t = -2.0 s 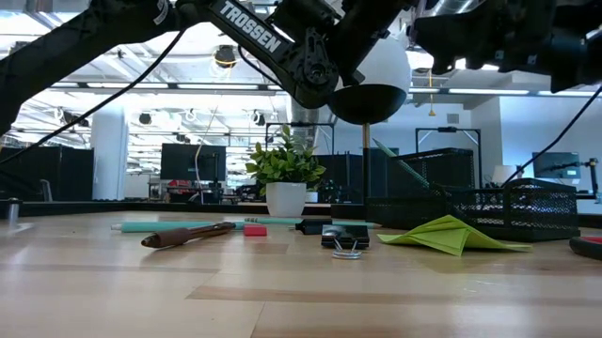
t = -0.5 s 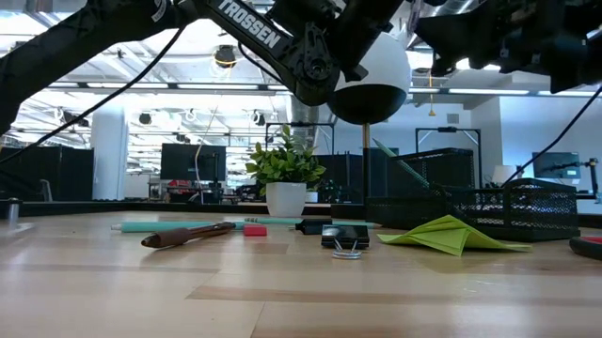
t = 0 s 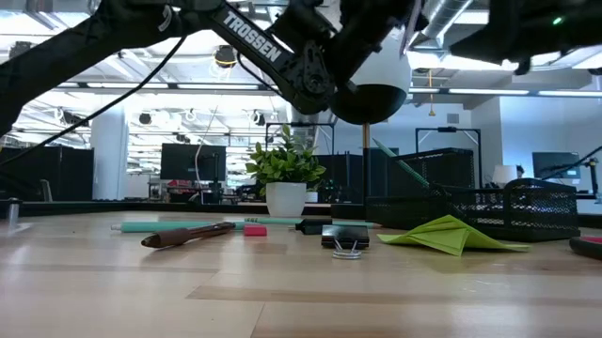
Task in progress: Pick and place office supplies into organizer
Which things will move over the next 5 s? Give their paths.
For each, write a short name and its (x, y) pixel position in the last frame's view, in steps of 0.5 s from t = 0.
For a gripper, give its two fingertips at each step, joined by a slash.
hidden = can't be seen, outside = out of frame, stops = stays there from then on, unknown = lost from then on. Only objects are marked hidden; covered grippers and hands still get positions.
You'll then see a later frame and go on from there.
lilac pen: (414, 19) (432, 84) (440, 106) (441, 125) (440, 158) (435, 184) stops
robot's left gripper: outside (462, 21)/(463, 19) (473, 52)/(475, 51) (484, 77)/(487, 76) (485, 97)/(491, 95) (476, 41)/(482, 34) outside (293, 34)/(290, 29) (234, 67)/(232, 64) (203, 78)/(201, 75) (214, 136)/(212, 134)
robot's right gripper: (450, 49)/(452, 51) (470, 36)/(470, 36) (474, 29)/(474, 29) (475, 26)/(475, 26) (475, 26)/(475, 26) (475, 26)/(475, 26) (496, 24)/(496, 24) (516, 31)/(516, 31) (519, 52)/(519, 52) (513, 59)/(513, 59) (513, 57)/(513, 57)

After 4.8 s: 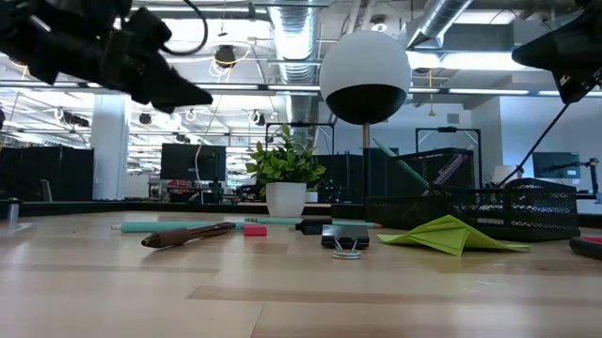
teal pencil: (312, 223) (312, 223) (312, 223) (312, 223) (312, 223) (312, 223) (312, 223) (311, 223) (313, 220) (317, 217) (319, 207)
robot's left gripper: (214, 101)/(212, 99) (240, 155)/(237, 154) (270, 181)/(261, 181) (262, 198)/(251, 195) (276, 225)/(268, 221) (277, 238)/(271, 236) (279, 243)/(274, 244) (277, 245)/(276, 245) (283, 235)/(283, 235) (291, 218)/(291, 218) (294, 209)/(294, 208)
robot's right gripper: (513, 57)/(513, 57) (513, 57)/(513, 57) (513, 56)/(513, 56) (503, 62)/(503, 62) (499, 63)/(499, 63) (499, 63)/(499, 63) (501, 62)/(501, 63) (501, 62)/(501, 62) (501, 62)/(501, 62) (508, 56)/(508, 56) (431, 101)/(428, 111)

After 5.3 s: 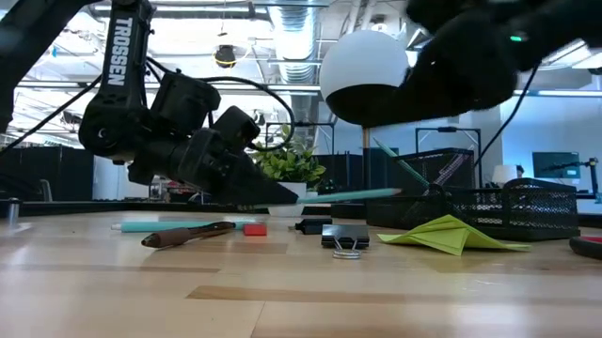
teal pencil: (320, 199) (323, 190) (325, 180) (328, 171) (328, 166) (343, 167) (390, 95) (438, 104) (479, 113) (459, 121) (440, 143)
robot's left gripper: (296, 201)/(296, 201) (300, 181)/(300, 180) (303, 169)/(303, 168) (302, 176)/(301, 175) (305, 171)/(303, 168) (316, 139)/(310, 128) (303, 16)/(295, 1) (291, 1)/outside stops
robot's right gripper: (361, 131)/(362, 130) (362, 134)/(361, 139) (349, 192)/(349, 187) (350, 183)/(350, 181) (352, 184)/(352, 184) (378, 184)/(378, 184) (420, 107)/(420, 106) (457, 81)/(457, 81) (521, 112)/(521, 111) (507, 105)/(506, 105) (475, 128)/(474, 128)

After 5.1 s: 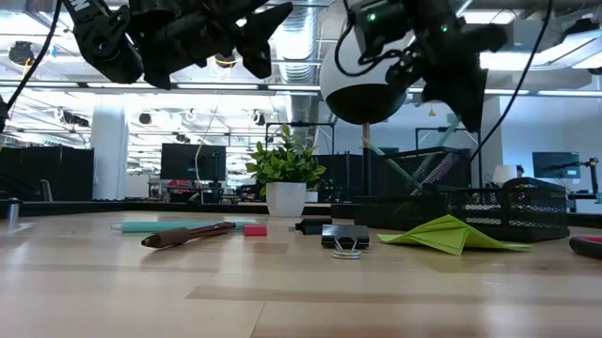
teal pencil: (437, 147) (444, 153) (450, 155) stops
robot's left gripper: (292, 4)/outside (293, 8)/outside (261, 3)/outside (232, 43)/(222, 29) (170, 85)/(165, 74) (155, 121)/(151, 112) (171, 169)/(176, 163) (158, 187)/(159, 184) (153, 211)/(153, 210) (152, 220)/(152, 218) (183, 236)/(189, 238)
robot's right gripper: (475, 133)/(474, 133) (461, 124)/(457, 126) (440, 28)/(439, 33) outside outside outside outside outside outside outside outside/(439, 2)

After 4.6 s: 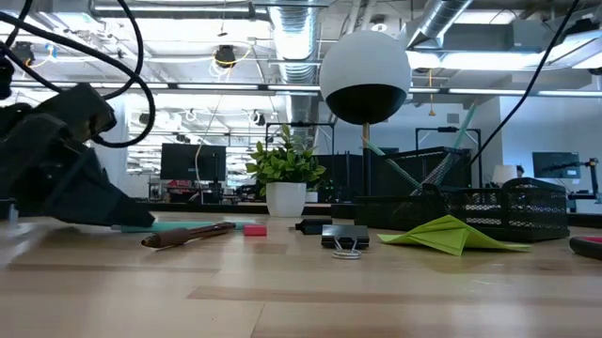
teal pen: (185, 226) (185, 226) (185, 226) (185, 226) (186, 226) (192, 219) (205, 202) (233, 173) (311, 98) (348, 79) (374, 91)
robot's left gripper: (152, 225)/(152, 223) (181, 234)/(186, 236) (180, 238)/(181, 239) (177, 243)/(179, 246) (178, 250)/(181, 254) (178, 252)/(178, 253) (190, 233)/(190, 233) (240, 170)/(241, 169) (310, 112)/(310, 112) (325, 42)/(325, 42) (376, 93)/(375, 93)
robot's right gripper: outside outside/(439, 3) (431, 3)/(437, 7) (430, 4)/(436, 9) (430, 4)/(436, 9) (430, 4)/(436, 9) (429, 0)/(435, 4) outside outside outside outside

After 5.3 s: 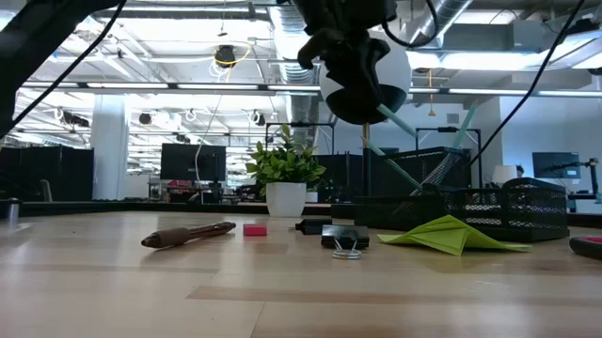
teal pen: (386, 112) (396, 126) (410, 153) (419, 183) stops
robot's left gripper: (380, 103)/(378, 104) (391, 119)/(390, 120) (393, 133)/(391, 134) (414, 130)/(408, 135) (399, 100)/(395, 108) (299, 34)/(295, 28) (201, 45)/(197, 40) (183, 81)/(182, 69) (203, 130)/(209, 122) (155, 195)/(165, 195) (124, 189)/(134, 186)
robot's right gripper: outside outside outside outside outside outside outside (511, 27)/(510, 32) (411, 103)/(415, 103) (373, 74)/(375, 74) (323, 52)/(324, 53)

